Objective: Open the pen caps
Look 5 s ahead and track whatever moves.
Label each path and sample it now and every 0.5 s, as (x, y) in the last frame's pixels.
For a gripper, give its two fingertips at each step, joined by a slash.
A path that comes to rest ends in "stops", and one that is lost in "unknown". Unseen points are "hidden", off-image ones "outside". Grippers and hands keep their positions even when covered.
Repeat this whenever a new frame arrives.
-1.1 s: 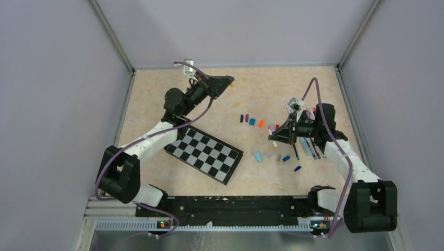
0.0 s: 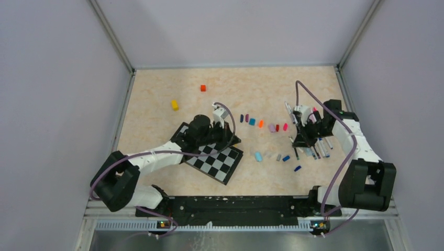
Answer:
white pen with yellow tip: (292, 141) (282, 156) (268, 161) (254, 165) (245, 124) (227, 110) (222, 111) (221, 115) (216, 116) stops
small yellow pen cap: hidden hidden hidden (233, 129) (212, 111) (208, 106) (211, 110) stops
robot's left gripper: (240, 140)/(240, 140) (240, 137)/(240, 137) (243, 133)/(243, 133) (237, 124)/(237, 124) (213, 104)/(213, 104) (211, 101)/(211, 101) (211, 108)/(211, 108) (206, 108)/(211, 106) (194, 91)/(205, 91) (185, 89)/(199, 91) (176, 85)/(192, 90)
robot's right gripper: (293, 145)/(293, 144) (281, 158)/(281, 158) (273, 173)/(273, 173) (261, 169)/(261, 169) (252, 128)/(252, 128) (219, 107)/(219, 107) (218, 111)/(218, 111) (221, 113)/(226, 111) (238, 101)/(243, 96) (294, 102)/(310, 86) (307, 93)/(328, 85)

